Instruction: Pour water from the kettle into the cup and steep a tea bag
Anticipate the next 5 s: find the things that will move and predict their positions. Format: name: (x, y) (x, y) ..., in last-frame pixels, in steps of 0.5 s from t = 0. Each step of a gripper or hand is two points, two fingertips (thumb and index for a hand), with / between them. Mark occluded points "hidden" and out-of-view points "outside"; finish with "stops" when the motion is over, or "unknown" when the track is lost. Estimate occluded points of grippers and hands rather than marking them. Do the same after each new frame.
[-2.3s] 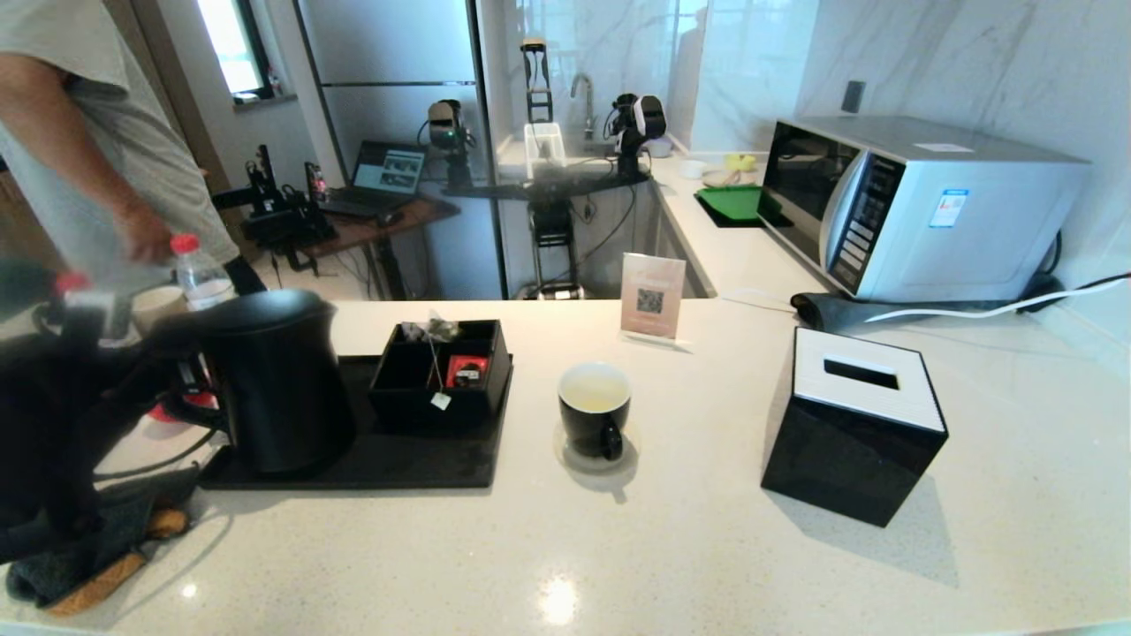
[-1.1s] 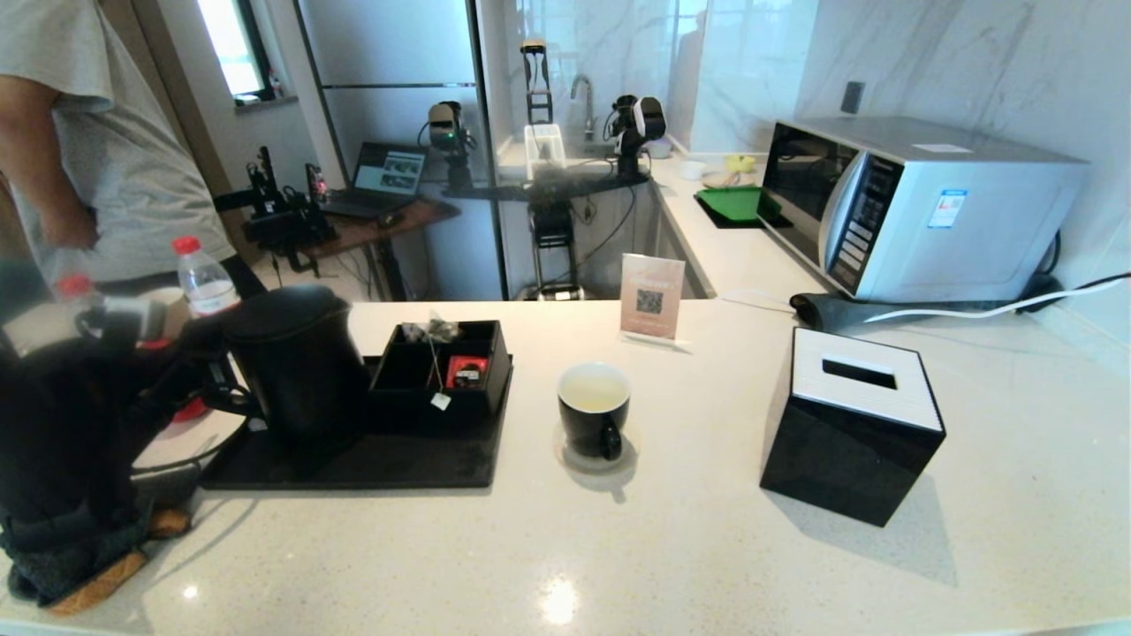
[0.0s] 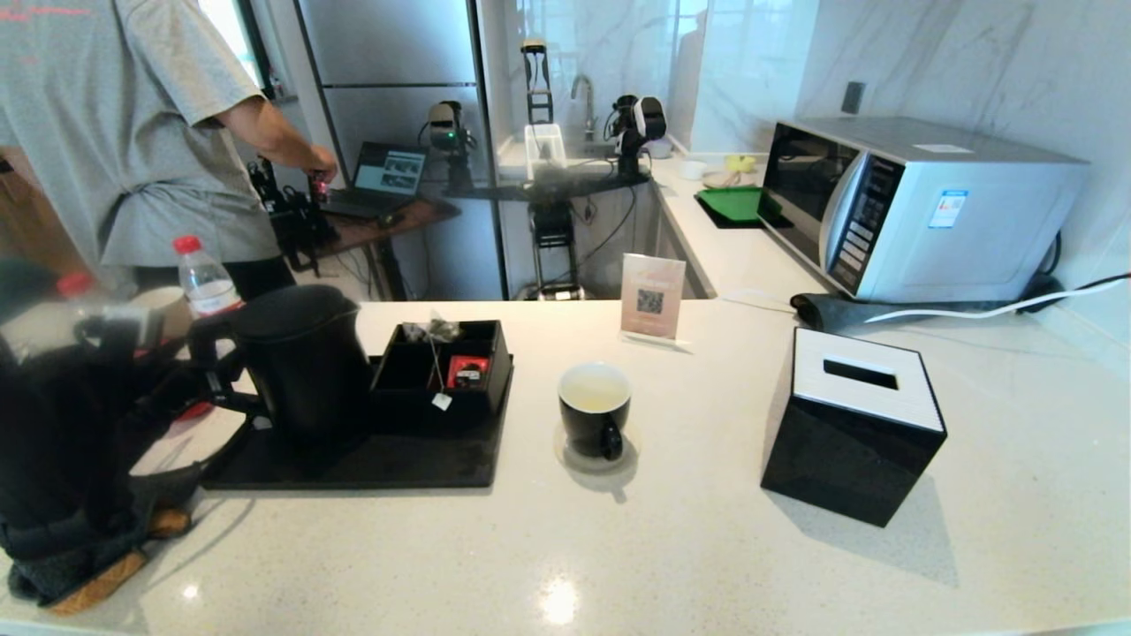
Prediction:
hand on the right: (325, 173)/(330, 182) (311, 166)/(318, 175) (263, 189)/(265, 203) (238, 199)/(237, 215) (240, 193)/(239, 208) (320, 170)/(329, 178) (320, 168)/(327, 178) (301, 216)/(296, 231) (260, 261)/(252, 278) (279, 261)/(272, 276) outside
hand on the left: outside (89, 196)/(94, 219) (69, 200)/(78, 224) (56, 206)/(56, 231) (60, 207)/(64, 231) (55, 212)/(58, 233) (57, 214)/(60, 235) outside outside outside outside
robot's left gripper: (184, 332)/(249, 332) (169, 340)/(245, 338) (147, 358)/(232, 354) (107, 377)/(187, 371) (98, 381)/(101, 381) (131, 358)/(134, 357) (252, 384)/(255, 384) (248, 412)/(250, 413) (281, 302)/(284, 302) (371, 276)/(373, 276) (425, 288)/(431, 289)

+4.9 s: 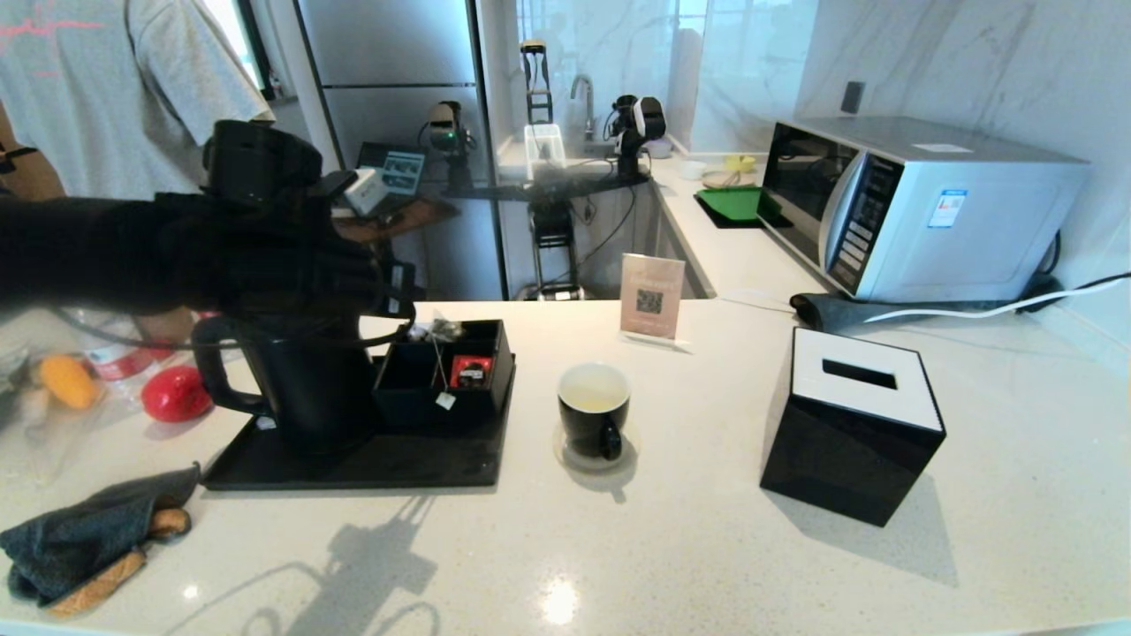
pyramid tea bag with string and tag: (445, 330) (445, 330) (445, 330) (445, 330) (445, 330) (445, 330) (447, 332) (444, 328) (440, 310) (436, 289) (447, 261)
hand on the right: outside (343, 187)/(350, 198) (332, 178)/(338, 192) (329, 180)/(334, 194) (327, 176)/(333, 190) (324, 158)/(331, 172) (334, 136)/(343, 147) (353, 124)/(363, 133) (373, 118)/(385, 127) (394, 114)/(407, 121) outside
robot's left gripper: (418, 286)/(420, 286) (426, 290)/(463, 293) (425, 298)/(478, 304) (419, 296)/(478, 304) (421, 299)/(481, 307) (421, 301)/(482, 309) (435, 306)/(465, 309) (446, 302)/(447, 303) (439, 280)/(441, 280) (435, 252)/(436, 253) (422, 231)/(423, 231)

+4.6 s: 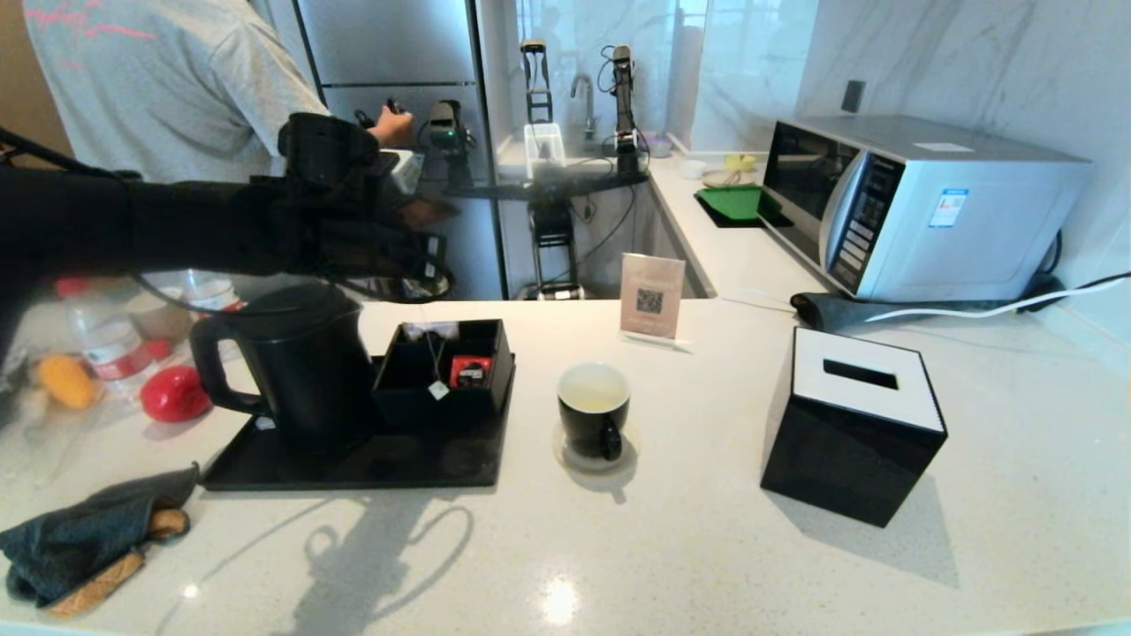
pyramid tea bag with string and tag: (435, 284) (450, 256) (465, 227) (481, 200) (516, 212) (527, 239) (529, 254) (532, 251) (526, 267) stops
robot's left gripper: (433, 251)/(435, 251) (418, 224)/(420, 225) (434, 171)/(437, 171) (486, 150)/(488, 150) (517, 161)/(519, 161) (533, 183)/(536, 183) (536, 200)/(538, 199) (541, 196)/(543, 196) (539, 204)/(542, 204) (534, 219)/(536, 219) (536, 216)/(538, 216)
robot's right gripper: outside outside outside outside outside outside outside outside outside (949, 327)/(950, 326) (732, 284)/(733, 283)

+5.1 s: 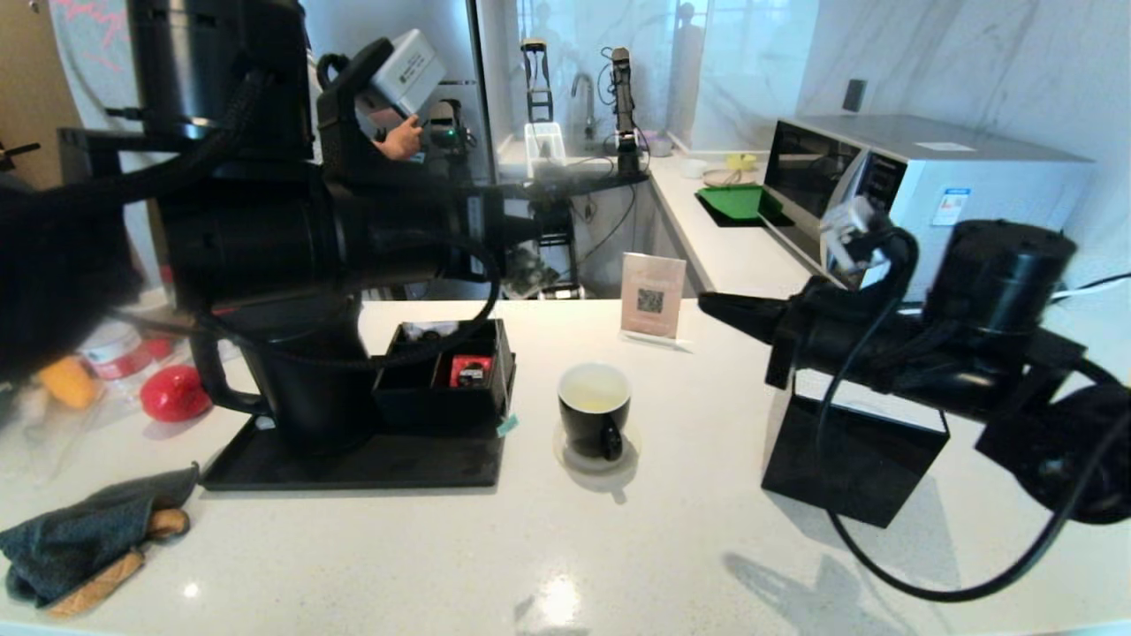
robot's right gripper: (707, 287)/(708, 286) (596, 333)/(623, 304) (525, 356)/(570, 301) (482, 381)/(537, 315) (462, 386)/(520, 323) (451, 386)/(510, 326) (452, 401)/(509, 342) (450, 417)/(507, 358) stops

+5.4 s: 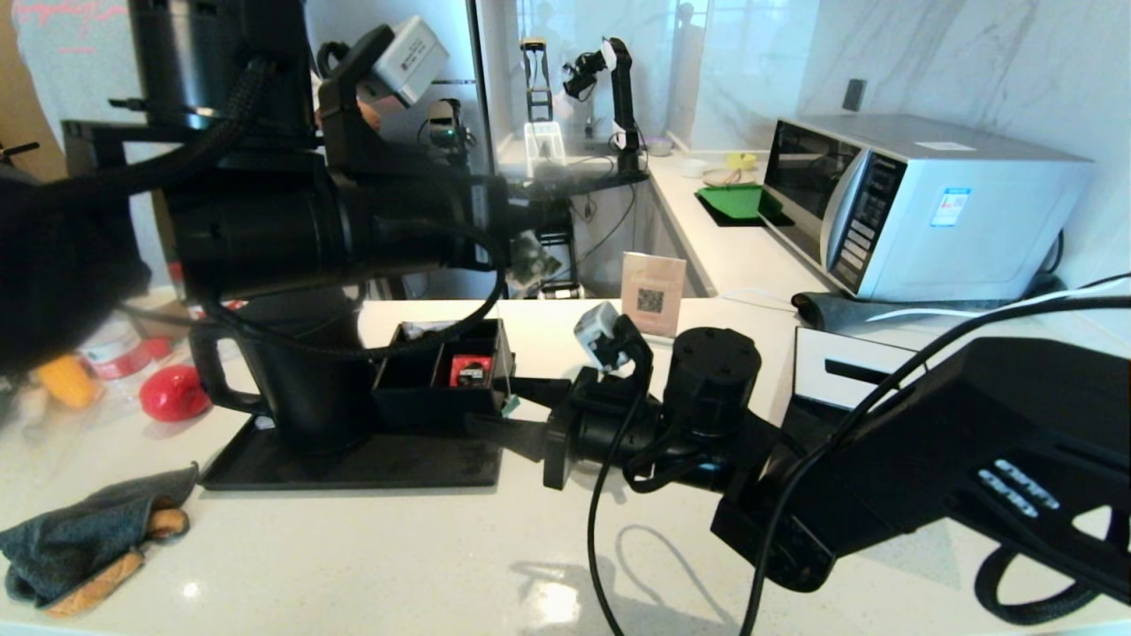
pyramid tea bag with string and tag: (532, 263) (532, 264) (537, 269) (536, 275) (524, 289) (519, 323) (511, 341) (508, 335) (523, 323) stops
hand on the right: (368, 108)/(380, 120) (372, 110)/(384, 122) (378, 113)/(391, 125) (384, 117)/(398, 127) (380, 125)/(395, 134) (369, 147)/(384, 155) outside outside (339, 125)/(350, 134) (346, 128)/(358, 137) (360, 116)/(374, 129)
robot's left gripper: (539, 205)/(541, 205) (538, 204)/(541, 204) (547, 209)/(549, 209) (547, 218)/(550, 218) (540, 224)/(543, 225) (537, 264)/(539, 264) (528, 289)/(530, 289) (521, 287)/(523, 288) (529, 269)/(532, 269) (534, 268)/(536, 269) (535, 276)/(538, 277)
robot's right gripper: (463, 406)/(495, 373) (475, 392)/(476, 391) (470, 384)/(472, 383) (487, 335)/(489, 334) (518, 300)/(519, 299) (526, 255)/(527, 254) (530, 231)/(531, 230) stops

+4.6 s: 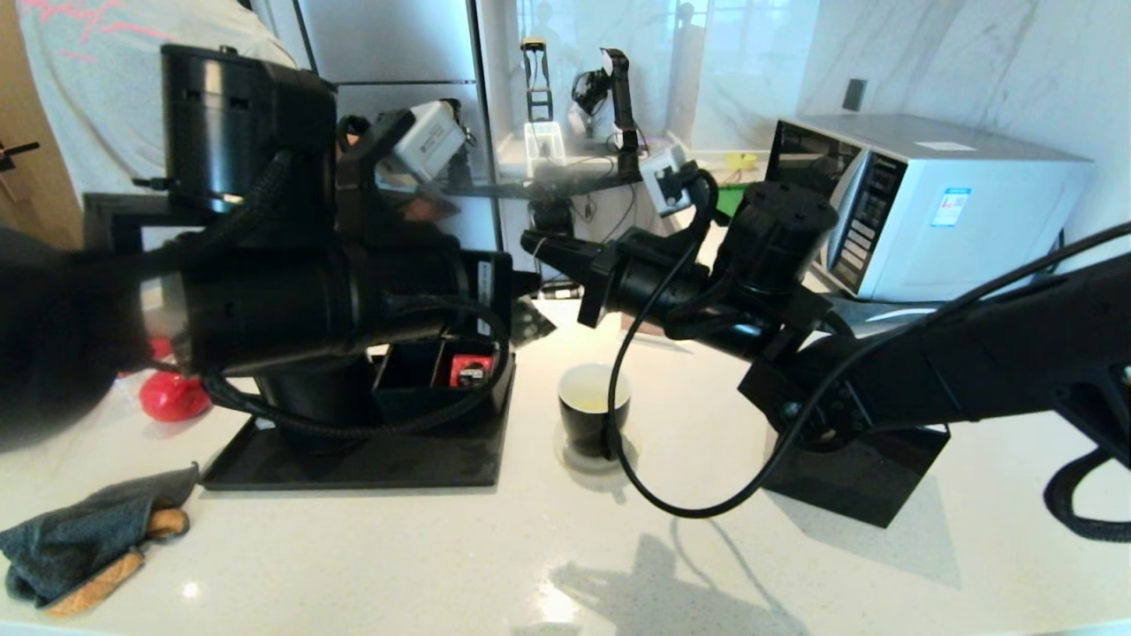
pyramid tea bag with string and tag: (525, 323) (528, 332) (529, 362) (530, 393) (549, 395) (579, 366) (592, 352) (596, 353) stops
hand on the right: (348, 129)/(360, 138) (363, 112)/(377, 126) (375, 111)/(389, 125) (387, 111)/(400, 124) (397, 111)/(411, 125) (405, 114)/(419, 128) (405, 114)/(419, 128) (400, 110)/(413, 123) (395, 106)/(407, 119) (395, 116)/(408, 124) (399, 136)/(413, 136)
robot's left gripper: (534, 269)/(536, 269) (535, 278)/(537, 278) (525, 271)/(551, 273) (506, 261)/(574, 266) (467, 270)/(548, 274) (460, 274)/(534, 278) (471, 270)/(474, 270) (383, 292)/(385, 292) (206, 349)/(208, 349) (118, 436)/(122, 435) (73, 528)/(76, 527)
robot's right gripper: (525, 224)/(526, 223) (525, 225)/(526, 224) (525, 226)/(526, 226) (526, 226)/(527, 225) (531, 232)/(532, 232) (554, 227)/(555, 226) (566, 217)/(567, 216) (575, 206)/(576, 206) stops

